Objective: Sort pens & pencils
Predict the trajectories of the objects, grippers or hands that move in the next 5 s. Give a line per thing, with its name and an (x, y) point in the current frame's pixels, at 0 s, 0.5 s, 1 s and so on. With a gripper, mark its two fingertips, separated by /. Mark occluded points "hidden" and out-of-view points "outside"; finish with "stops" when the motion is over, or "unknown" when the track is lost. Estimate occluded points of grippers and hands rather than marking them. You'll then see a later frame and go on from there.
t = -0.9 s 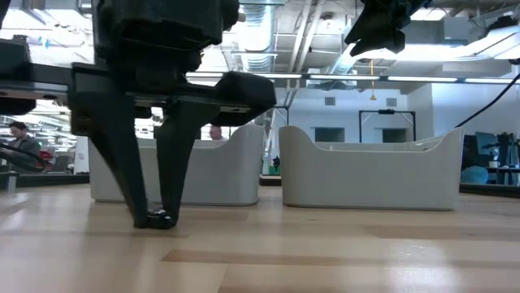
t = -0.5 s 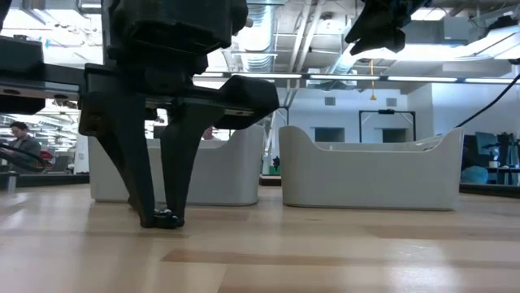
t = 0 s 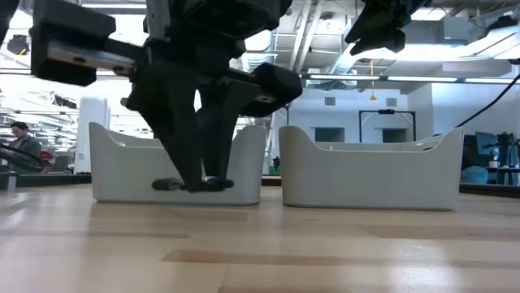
black pen: (194, 185) (265, 79) hidden hidden hidden (310, 5) (329, 58) (357, 128) (356, 131) hidden hidden
robot's left gripper: (206, 187)/(194, 188) (282, 83)/(274, 81) outside outside outside outside (356, 15)/(355, 10) (374, 113)/(373, 110) (369, 122)/(368, 118) (357, 104)/(353, 89) outside
robot's right gripper: (346, 43)/(350, 56) (345, 42)/(351, 56) (346, 39)/(351, 55) (333, 21)/(336, 38) (322, 1)/(323, 18) (329, 32)/(330, 45) (358, 22)/(364, 34) (358, 28)/(364, 39) (361, 32)/(367, 43) (361, 32)/(367, 43) (369, 22)/(374, 31)

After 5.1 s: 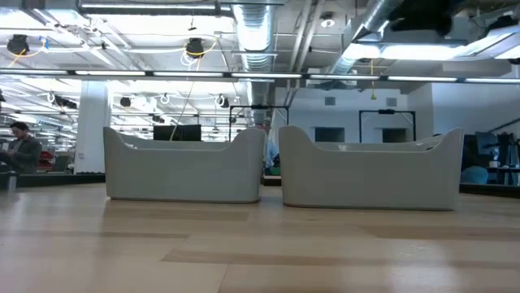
robot's left gripper: outside (161, 19)/(160, 11) (138, 59)/(138, 50) (140, 81)/(141, 74) (138, 95)/(140, 88) (142, 97)/(145, 91) stops
robot's right gripper: (381, 20)/(386, 30) (423, 24)/(425, 37) (404, 60)/(407, 71) (394, 82)/(398, 94) stops

